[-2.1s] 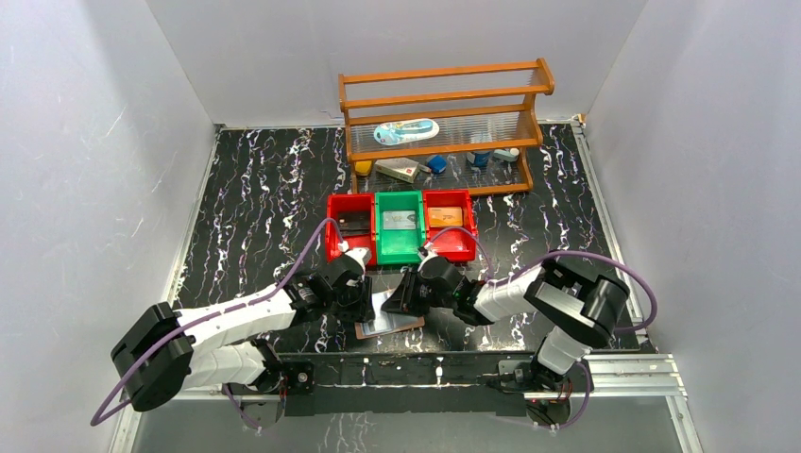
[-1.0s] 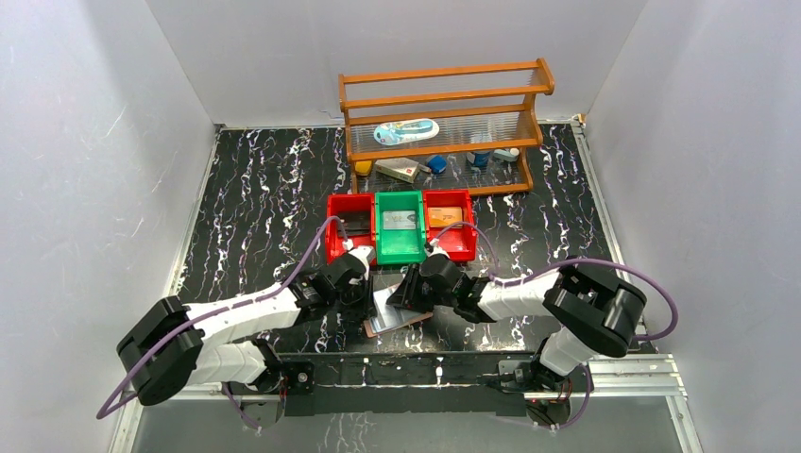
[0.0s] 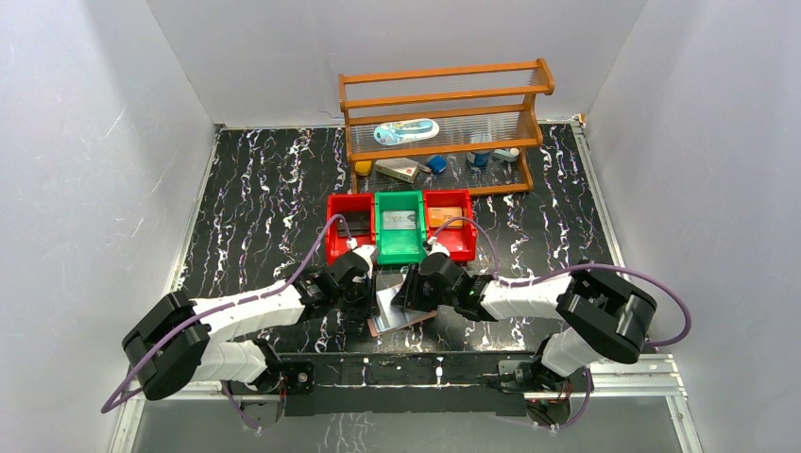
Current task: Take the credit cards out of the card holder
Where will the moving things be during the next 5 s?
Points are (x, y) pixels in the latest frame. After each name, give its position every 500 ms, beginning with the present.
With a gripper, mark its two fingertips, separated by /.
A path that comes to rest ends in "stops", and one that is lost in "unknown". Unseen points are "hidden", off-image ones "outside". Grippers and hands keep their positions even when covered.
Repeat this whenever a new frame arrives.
silver card with dark stripe: (409, 303) (409, 303) (408, 306) (409, 311) (412, 312) (413, 312) (414, 312) (414, 310) (419, 305) (422, 301) (426, 295)
robot's left gripper: (377, 313)/(379, 313) (378, 313)/(378, 313) (377, 313)/(378, 313) (379, 312)/(379, 312) (371, 312)/(375, 313) (376, 304)/(392, 308) (389, 310)/(399, 312) (391, 311)/(394, 312) (386, 311)/(390, 311) (374, 312)/(383, 314) (355, 299)/(382, 305)
robot's right gripper: (392, 302)/(401, 304) (394, 306)/(399, 307) (397, 308)/(399, 309) (407, 314)/(408, 314) (412, 313)/(412, 313) (414, 314)/(414, 315) (413, 314)/(414, 314) (408, 310)/(411, 312) (411, 307)/(411, 307) (419, 301)/(419, 301) (422, 296)/(422, 296)

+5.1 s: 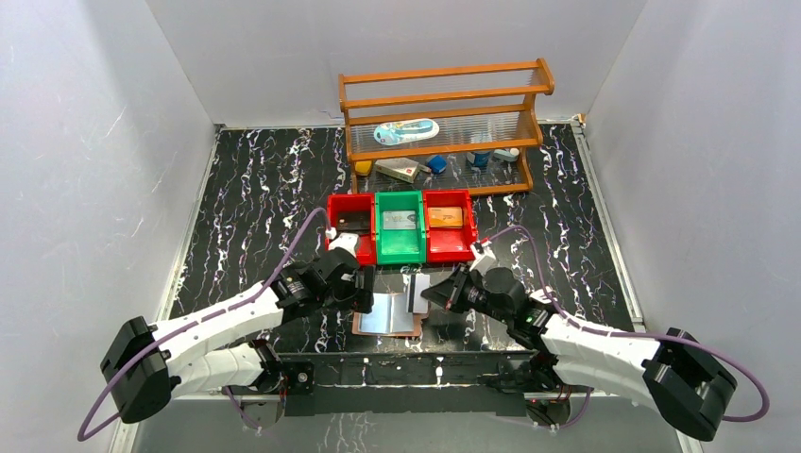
silver card with dark stripe: (427, 294) hidden hidden hidden hidden hidden hidden hidden hidden hidden (399, 222)
robot's left gripper: (340, 295)/(372, 301) (303, 276)/(338, 274) (291, 266)/(327, 263) (291, 266)/(327, 263) (289, 264)/(325, 261) (285, 262)/(322, 258) stops
robot's right gripper: (424, 292)/(424, 292) (413, 249)/(413, 249) (405, 228)/(405, 228) (403, 222)/(403, 222) (401, 219)/(401, 219) (399, 215)/(399, 215) (397, 219)/(399, 213) (398, 220)/(401, 211) (397, 227)/(403, 210) (388, 219)/(404, 192) (376, 245)/(407, 239)

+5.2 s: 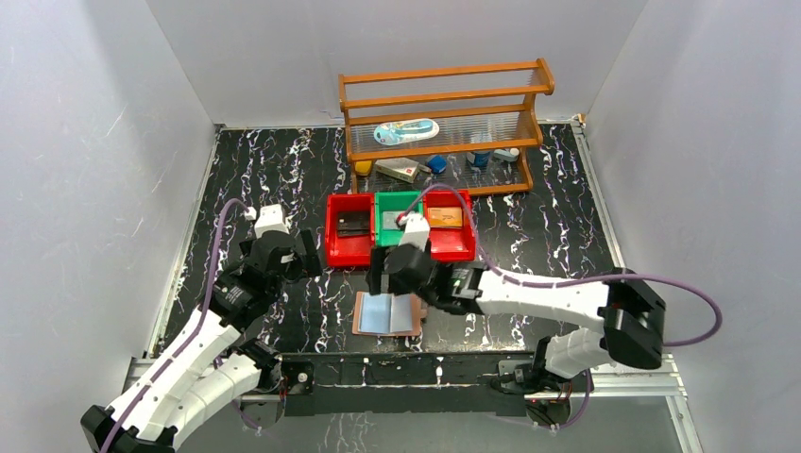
robot's left gripper: (278, 261)/(315, 255) (260, 268)/(297, 255) (258, 269)/(295, 254) (258, 269)/(295, 254) (259, 269)/(296, 255) (284, 266)/(320, 259) (352, 303)/(374, 298) (368, 309)/(384, 304) (376, 308)/(384, 306) (385, 310)/(393, 309) (408, 325)/(418, 324)
robot's right gripper: (368, 275)/(402, 271) (363, 305)/(393, 304) (364, 311)/(394, 310) (364, 308)/(389, 308) (369, 306)/(387, 307) (371, 303)/(387, 307) (373, 302)/(387, 308) (375, 302)/(388, 308) (375, 303)/(391, 313) (384, 305)/(406, 317) (420, 296)/(440, 310)

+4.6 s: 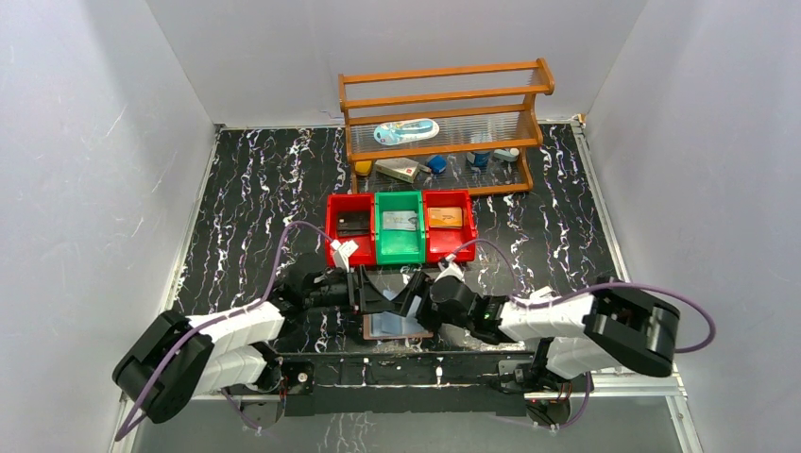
robot's left gripper: (386, 310)/(394, 309) (408, 325)/(418, 325) (382, 293)/(402, 294) (309, 302)/(341, 291) (298, 306)/(331, 293) (298, 306)/(331, 293) (299, 306)/(332, 293) (306, 306)/(339, 294) (339, 307)/(367, 304) (381, 322)/(397, 326) (396, 324)/(407, 327)
robot's right gripper: (386, 305)/(407, 317) (422, 295)/(442, 310) (426, 292)/(445, 302) (389, 291)/(414, 295) (370, 300)/(399, 300) (372, 308)/(399, 306) (370, 308)/(398, 307) (376, 305)/(397, 308) (380, 304)/(396, 308) (386, 304)/(401, 311) (388, 300)/(407, 309)

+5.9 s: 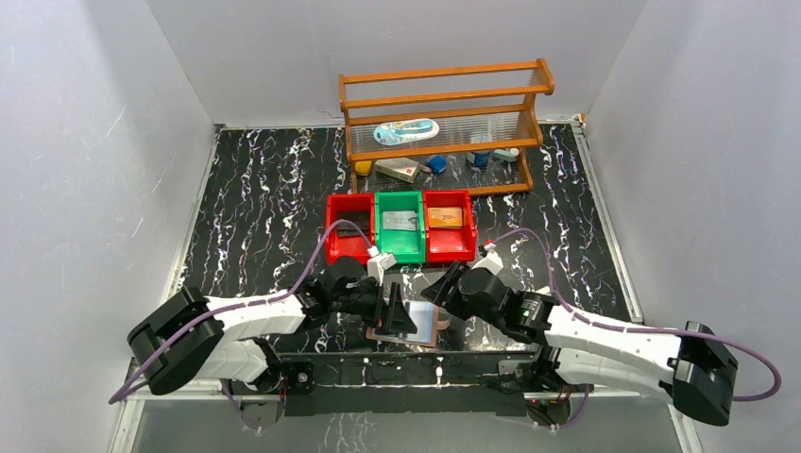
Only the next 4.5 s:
robot's left gripper: (403, 326)/(416, 331) (385, 313)/(404, 319) (383, 314)/(404, 319) (389, 319)/(407, 322) (399, 320)/(413, 322) (400, 321)/(413, 323) (401, 321)/(409, 322) (404, 322)/(408, 322) stops
robot's right gripper: (423, 292)/(438, 300) (412, 306)/(429, 314) (413, 310)/(429, 319) (415, 308)/(428, 319) (425, 310)/(436, 322) (418, 309)/(431, 321) stops

